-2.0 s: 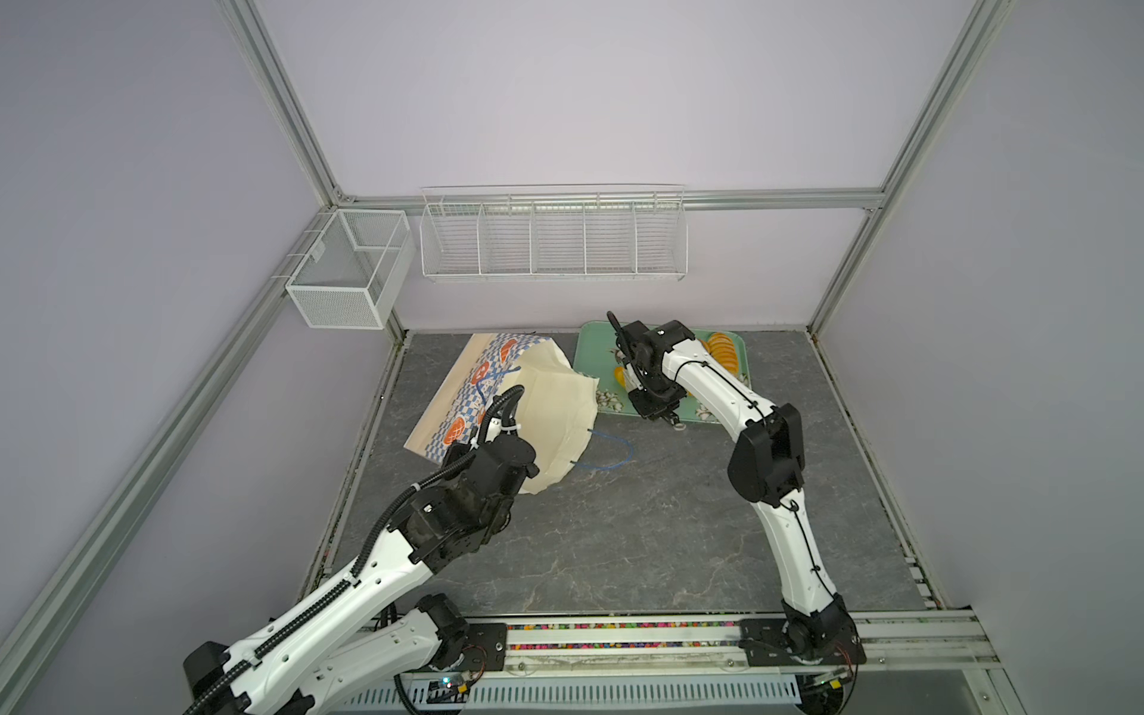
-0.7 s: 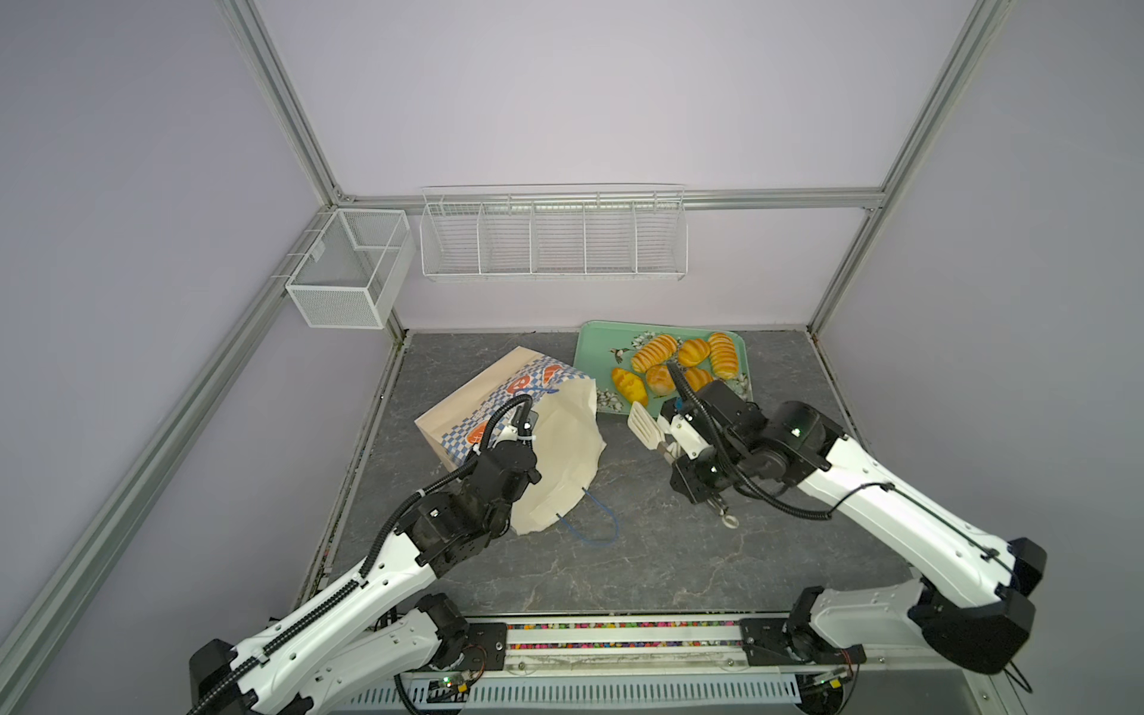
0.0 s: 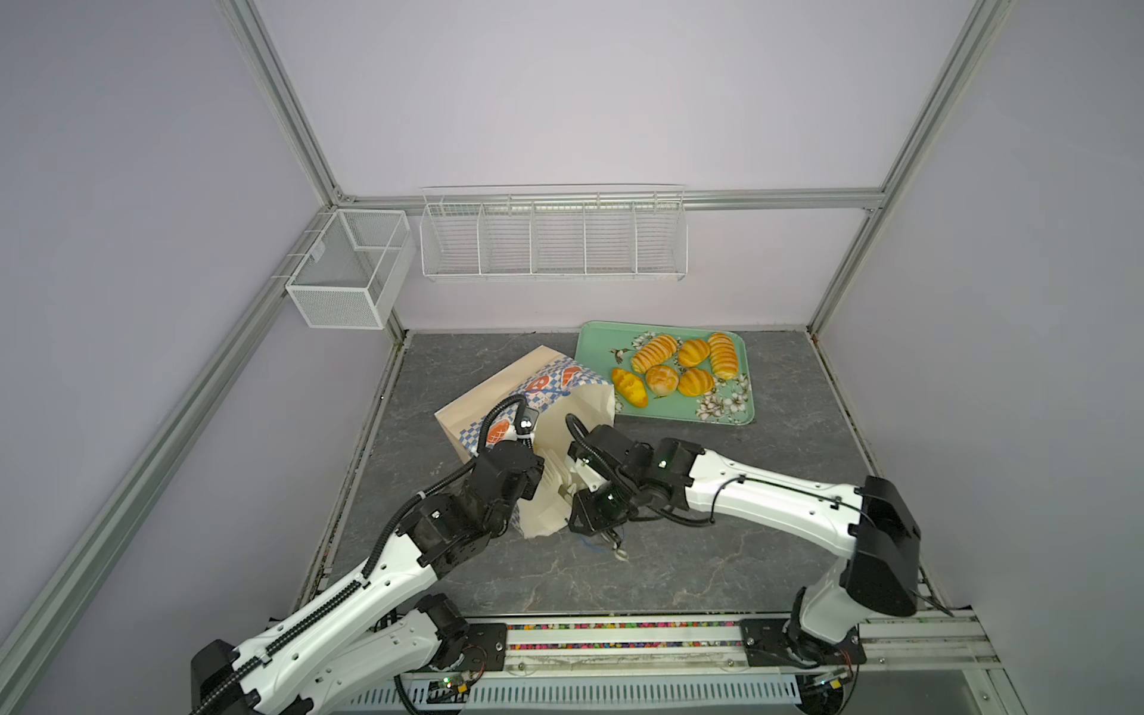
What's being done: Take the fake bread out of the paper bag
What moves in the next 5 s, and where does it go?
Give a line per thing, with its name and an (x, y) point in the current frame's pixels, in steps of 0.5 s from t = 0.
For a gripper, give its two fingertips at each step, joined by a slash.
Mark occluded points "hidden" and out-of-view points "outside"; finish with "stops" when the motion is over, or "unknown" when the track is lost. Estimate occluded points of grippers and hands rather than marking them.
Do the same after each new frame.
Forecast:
checkered paper bag: (527, 431) (533, 427) (536, 424) (536, 421) (531, 420) (525, 416) (514, 413) (500, 416) (496, 412) stops
long ridged bread loaf: hidden (533, 438) (533, 438) (535, 430) (541, 431) (560, 433) (615, 389) (660, 358) (623, 385) (617, 384) (613, 383)
white-tipped metal tongs: (588, 499) (563, 490) (552, 483) (557, 469) (573, 469) (606, 479) (663, 449) (700, 414) (657, 413) (646, 404) (633, 397)
robot's left gripper: (520, 441)/(522, 441) (520, 437)/(522, 438) (517, 439)/(519, 439) (519, 439)/(521, 440) (520, 439)/(522, 440) (515, 431)/(517, 431) (503, 427)/(505, 428) (479, 430)/(482, 430) (469, 434)/(472, 434) stops
robot's right gripper: (571, 528)/(583, 523) (537, 511)/(552, 514) (527, 505)/(542, 512) (533, 484)/(539, 487) (554, 478)/(561, 479) (600, 505)/(607, 503) (650, 477)/(657, 474) (691, 429)/(700, 428) (645, 437)/(653, 434) (641, 425)/(648, 422) (630, 416)/(639, 412)

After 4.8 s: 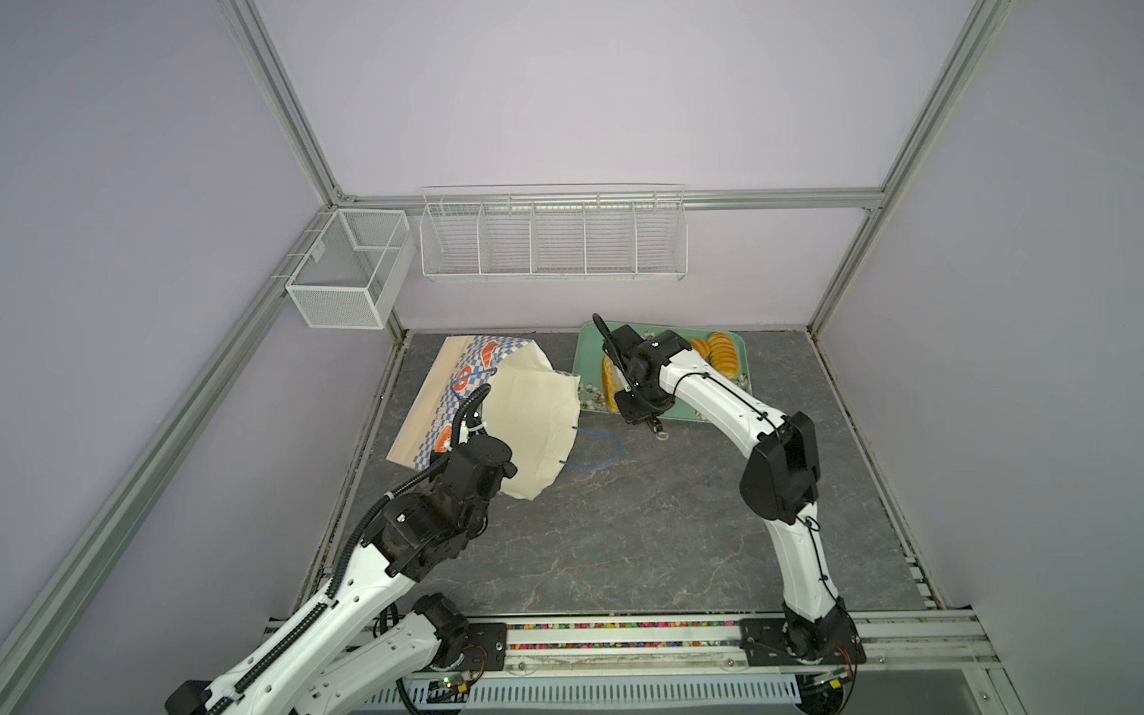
checkered paper bag: (492, 409) (488, 408) (484, 408) (484, 408) (484, 408) (484, 408) (484, 408) (487, 408) (499, 399) (504, 372) (493, 371)
white-tipped metal tongs: (640, 399) (623, 395) (618, 393) (641, 384) (648, 403) (632, 406) (621, 412) (620, 415) (632, 404) (639, 392) (643, 394)
robot's left gripper: (466, 438)/(469, 438) (464, 440)/(466, 440) (461, 441)/(463, 441) (460, 442)/(462, 442) (460, 442)/(462, 442) (460, 442)/(462, 442) (460, 442)/(462, 442) (461, 442)/(463, 442) (457, 404)/(459, 403) (466, 370)/(468, 370) (451, 358)/(469, 356)
robot's right gripper: (638, 418)/(645, 415) (622, 412)/(633, 407) (606, 417)/(617, 415) (621, 409)/(629, 408) (645, 426)/(652, 426) (624, 427)/(631, 426) (616, 428)/(622, 427) (615, 437)/(622, 435) (629, 428)/(635, 426) (633, 409)/(640, 407) (639, 418)/(646, 416)

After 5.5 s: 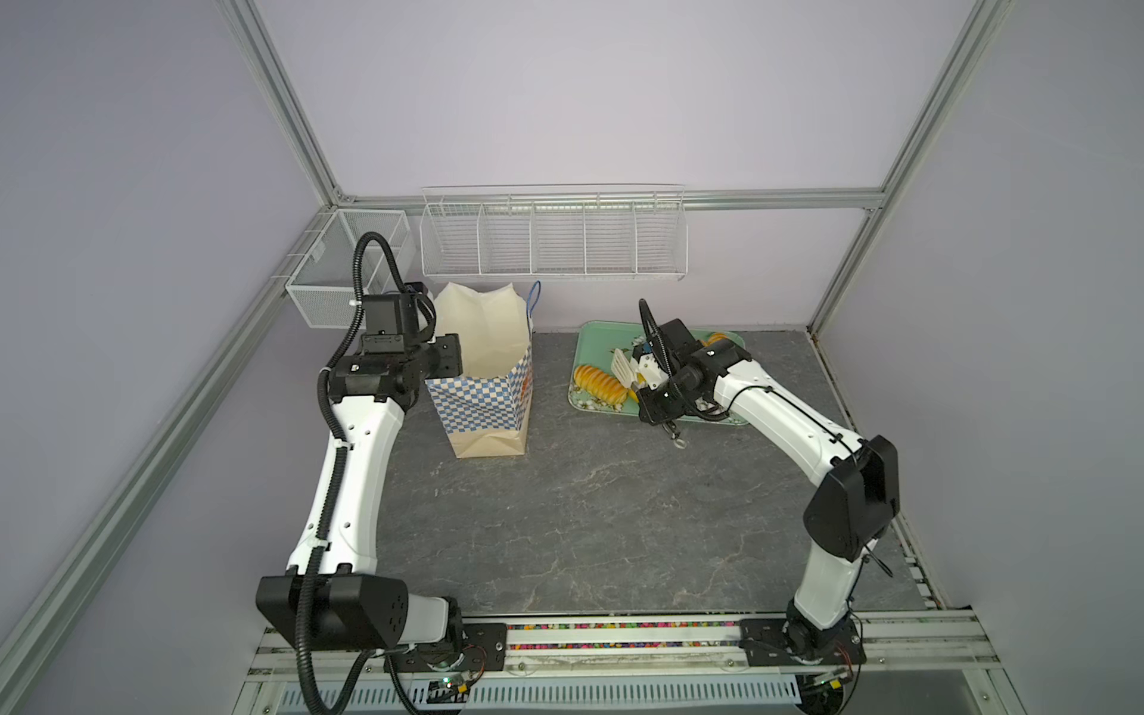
white-tipped metal tongs: (647, 397) (654, 411) (644, 457) (639, 482) (638, 487) stops
robot's left gripper: (425, 352)/(459, 350) (417, 368)/(450, 365) (498, 435)/(520, 438) (518, 476)/(540, 478) (491, 474)/(519, 474) (467, 477)/(499, 475) (447, 474)/(490, 470) (439, 455)/(492, 445) (421, 440)/(475, 427) (441, 445)/(490, 439) (415, 447)/(463, 432)
robot's right gripper: (641, 418)/(648, 415) (649, 430)/(656, 428) (637, 482)/(644, 479) (639, 502)/(653, 493) (642, 507)/(660, 494) (640, 508)/(664, 489) (642, 496)/(670, 474) (703, 435)/(745, 419) (768, 427)/(815, 428) (788, 437)/(832, 448) (777, 416)/(818, 425)

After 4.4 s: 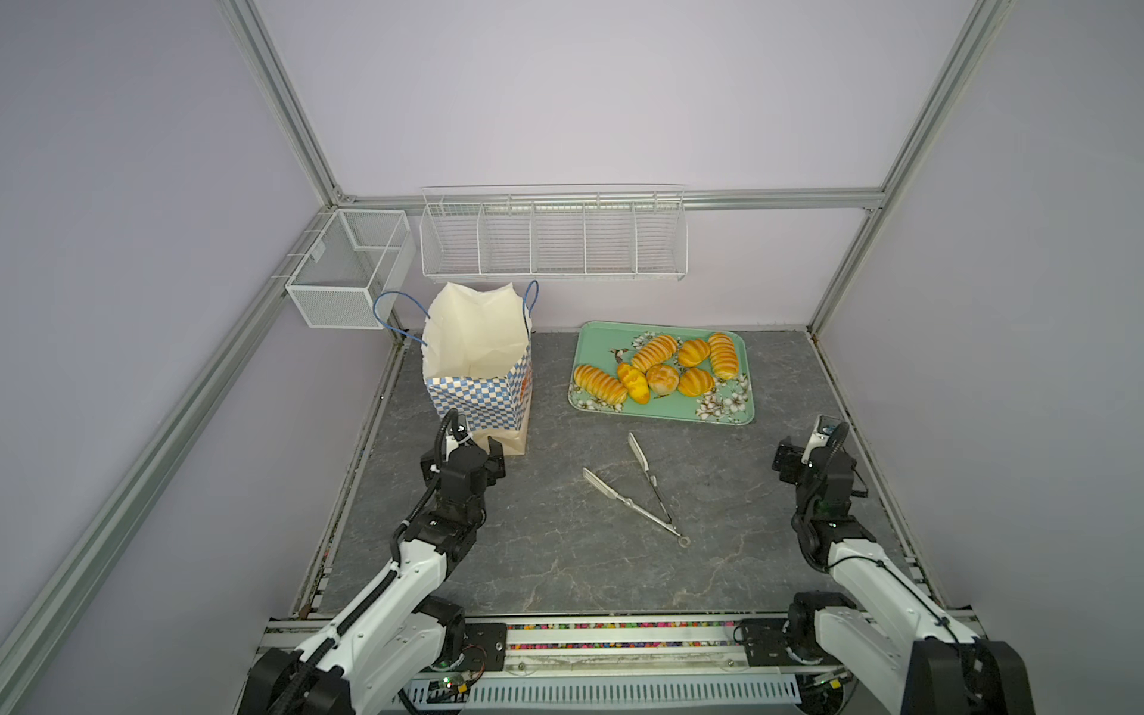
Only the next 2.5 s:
robot's left gripper: (438, 448)/(488, 440) (419, 446)/(467, 433) (421, 439)/(468, 427) (427, 436)/(472, 425) (431, 426)/(476, 418) (431, 426)/(476, 418)
robot's right gripper: (789, 439)/(832, 450) (778, 423)/(818, 432) (774, 410)/(815, 415) (759, 427)/(797, 431) (748, 422)/(785, 424) (749, 422)/(787, 425)

